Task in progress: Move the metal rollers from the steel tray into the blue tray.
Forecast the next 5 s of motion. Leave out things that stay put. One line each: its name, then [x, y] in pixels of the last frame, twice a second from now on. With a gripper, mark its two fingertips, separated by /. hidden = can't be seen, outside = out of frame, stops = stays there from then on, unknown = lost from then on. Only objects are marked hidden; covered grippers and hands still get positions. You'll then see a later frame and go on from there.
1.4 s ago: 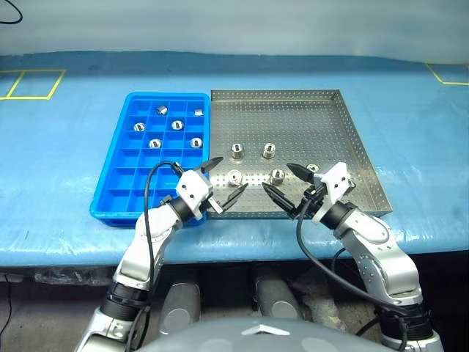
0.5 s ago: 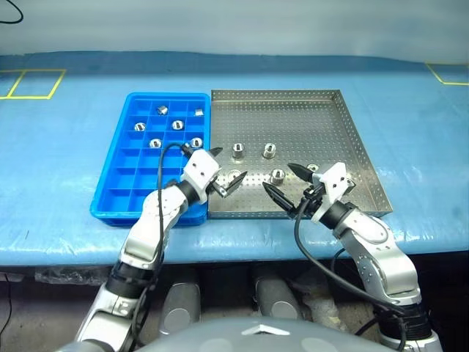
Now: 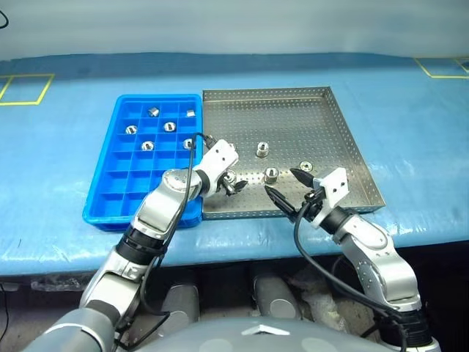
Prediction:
metal roller: [229, 177] [229, 177] [228, 177] [228, 177] [227, 177] [226, 175] [229, 177] [237, 165] [163, 131] [133, 141] [130, 156]
left gripper: [233, 156]/[248, 181] [232, 155]/[247, 177] [232, 153]/[246, 173] [229, 152]/[240, 170] [226, 165]/[230, 185] [226, 167]/[229, 185] [229, 170]/[233, 181] [235, 158]/[243, 168] [156, 128]/[170, 131] [126, 140]/[142, 141] [123, 155]/[140, 156]
right gripper: [265, 186]/[289, 169] [263, 183]/[289, 167] [262, 181]/[288, 165] [260, 180]/[287, 164] [261, 181]/[288, 165] [261, 182]/[288, 166] [261, 182]/[289, 166] [262, 183]/[289, 167] [256, 174]/[282, 159] [251, 173]/[277, 157] [251, 174]/[276, 157]

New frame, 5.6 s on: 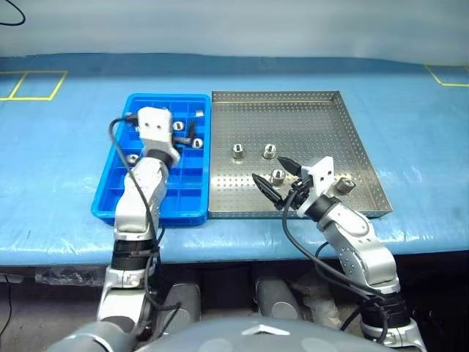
metal roller: [132, 159] [118, 165] [106, 172] [102, 174] [106, 171] [128, 160] [140, 155] [138, 155] [143, 153] [137, 155] [128, 159]
metal roller: [237, 151] [228, 151] [218, 152] [215, 153] [199, 134] [156, 163] hidden hidden hidden [128, 198] [122, 202]
metal roller: [278, 177] [269, 174] [259, 173] [256, 173] [259, 173] [277, 177] [287, 180] [287, 180] [289, 180] [284, 179] [277, 179]
metal roller: [270, 151] [259, 150] [248, 148] [245, 148] [249, 148] [269, 152] [279, 153] [278, 153] [281, 154] [277, 153] [270, 151]
metal roller: hidden [300, 167] [290, 165] [287, 164] [290, 165] [310, 173] [320, 176] [320, 177] [323, 177] hidden hidden
metal roller: [345, 186] hidden [322, 175] [319, 173] hidden hidden [355, 192] [355, 192] [358, 194] [352, 191] [346, 186]
left gripper: [155, 117]/[193, 120] [204, 122]/[238, 125] [208, 139]/[238, 139] [207, 151]/[226, 153] [191, 131]/[210, 128] [147, 161]/[166, 160] [122, 185]/[141, 185] [122, 191]/[143, 191] [117, 179]/[152, 177] [173, 139]/[210, 141] [232, 128]/[259, 141]
right gripper: [252, 173]/[278, 157] [259, 176]/[286, 161] [264, 176]/[291, 162] [265, 175]/[294, 162] [259, 175]/[287, 159] [245, 175]/[270, 158] [235, 177]/[256, 158] [234, 177]/[256, 159] [234, 177]/[256, 159] [247, 158]/[271, 145] [261, 148]/[289, 138]

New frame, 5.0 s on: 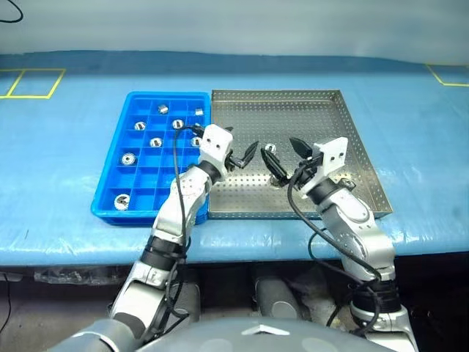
metal roller: [128, 159] [103, 172] [83, 185] [91, 180] [100, 174] [115, 166] [124, 161] [134, 156] [140, 154] [150, 150] [176, 143]
metal roller: [122, 202] [101, 217] [84, 232] [90, 227] [97, 220] [111, 209] [119, 202] [127, 196] [131, 194] [140, 189] [163, 180]
metal roller: [277, 179] [256, 174] [243, 175] [223, 155] [200, 134] [163, 136] hidden hidden hidden hidden [188, 167]
metal roller: [270, 151] [247, 148] hidden hidden hidden [257, 149] [266, 150] [274, 152] [279, 152] [267, 149] [215, 136]
metal roller: hidden [289, 164] [271, 160] [278, 161] [285, 163] [298, 166] hidden hidden hidden [331, 181] [356, 198]
metal roller: [346, 186] [322, 174] [303, 166] hidden hidden [334, 180] [342, 184] [350, 189] [356, 192] [365, 200] [390, 221]
left gripper: [232, 128]/[259, 141] [247, 141]/[276, 148] [240, 160]/[269, 168] [217, 147]/[241, 151] [192, 129]/[212, 131] [154, 134]/[173, 132] [153, 142]/[180, 142] [153, 151]/[188, 151] [173, 135]/[205, 140] [166, 140]/[199, 147] [147, 158]/[183, 163]
right gripper: [261, 148]/[289, 138] [277, 158]/[308, 149] [281, 158]/[312, 150] [273, 158]/[303, 149] [265, 159]/[294, 149] [256, 158]/[283, 147] [255, 151]/[283, 142] [255, 145]/[284, 136] [262, 147]/[285, 138] [253, 151]/[272, 143] [200, 135]/[213, 127]

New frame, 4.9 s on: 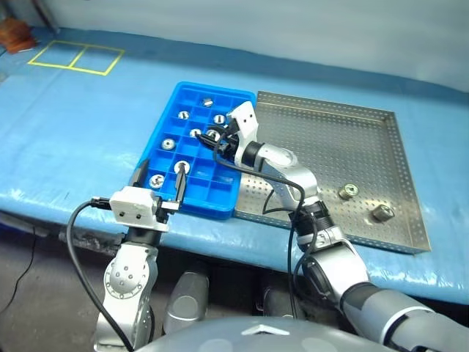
metal roller: [168, 144] [206, 140] [237, 136] [235, 135] [234, 135] [220, 136] [155, 151] [139, 155] [139, 155] [143, 154] [165, 146]
metal roller: [156, 181] [189, 173] [216, 166] [215, 166] [214, 166] [202, 168] [145, 189] [131, 195] [131, 195] [135, 193] [154, 183]
metal roller: [182, 168] [216, 164] [243, 161] [241, 161] [240, 161] [227, 161] [170, 174] [156, 177] [156, 177] [159, 176] [179, 169]
metal roller: [212, 136] [230, 136] [246, 139] [259, 144] [272, 149] [258, 152] [198, 156] [183, 158] [184, 157] [188, 156] [208, 153]
metal roller: [348, 191] [386, 223] [415, 248] [415, 247] [414, 245] hidden [321, 177] [319, 176] [319, 174] [301, 163] [225, 151]
metal roller: [383, 213] [419, 253] [448, 285] [447, 284] [446, 282] [433, 265] [370, 206] [353, 192] hidden hidden [380, 210]
left gripper: [148, 158]/[183, 163] [145, 157]/[181, 162] [144, 155]/[181, 160] [150, 154]/[186, 160] [155, 154]/[190, 161] [186, 150]/[217, 161] [208, 149]/[236, 162] [207, 151]/[234, 165] [203, 154]/[230, 167] [193, 157]/[221, 168] [165, 167]/[196, 174]
right gripper: [196, 135]/[209, 127] [214, 135]/[227, 127] [231, 136]/[245, 128] [244, 142]/[259, 131] [257, 148]/[274, 134] [282, 141]/[305, 130] [327, 149]/[353, 144] [320, 155]/[346, 151] [311, 166]/[331, 159] [290, 166]/[304, 157] [218, 158]/[226, 145]

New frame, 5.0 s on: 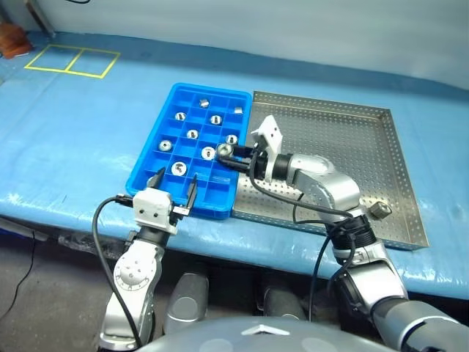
metal roller: [165, 146] [203, 140] [236, 136] [236, 136] [220, 136] [160, 151] [132, 158] [136, 157] [142, 154] [149, 152] [159, 148]
metal roller: [154, 183] [187, 174] [216, 166] [217, 166] [203, 168] [150, 188] [125, 198] [129, 196] [134, 194] [139, 191] [149, 186]
metal roller: [179, 169] [213, 165] [242, 161] [242, 161] [228, 161] [175, 174] [149, 179] [153, 178] [158, 176] [163, 174] [174, 171]
metal roller: [208, 153] hidden hidden [276, 152] [261, 152] [204, 157] [177, 159] [181, 158] [187, 157] [193, 155] [203, 154]
metal roller: [225, 151] [228, 162] [234, 171] [245, 180] [240, 187] [194, 195] [172, 198] [176, 197] [181, 196] [185, 194] [193, 192]
metal roller: [380, 210] [416, 249] [448, 284] [447, 283] hidden [346, 188] [343, 186] [344, 187] [313, 169] [273, 145] [246, 154]
left gripper: [165, 167]/[196, 174] [157, 168]/[189, 174] [153, 166]/[186, 173] [162, 162]/[194, 170] [189, 152]/[219, 165] [214, 150]/[241, 165] [219, 152]/[245, 167] [211, 155]/[238, 169] [196, 157]/[224, 170] [180, 158]/[209, 170] [163, 162]/[193, 172]
right gripper: [218, 158]/[226, 145] [222, 170]/[231, 157] [229, 179]/[241, 165] [240, 187]/[252, 167] [281, 171]/[299, 156] [331, 176]/[347, 169] [345, 179]/[359, 176] [336, 183]/[350, 180] [300, 165]/[313, 160] [256, 142]/[269, 134] [231, 153]/[241, 143]

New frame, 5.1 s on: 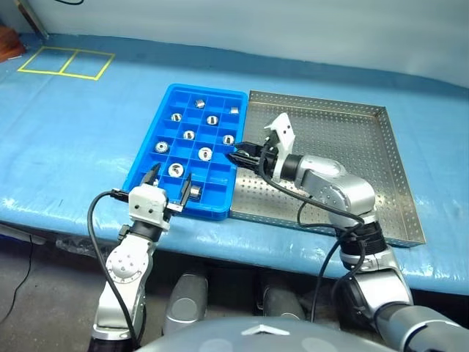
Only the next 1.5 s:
metal roller: [241, 155] [231, 164] [224, 172] [218, 180]
left gripper: [160, 163]/[191, 172] [158, 164]/[189, 174] [173, 153]/[202, 165] [187, 142]/[215, 156]
right gripper: [226, 155]/[235, 144] [216, 164]/[225, 155] [229, 161]/[244, 149] [241, 159]/[264, 144]

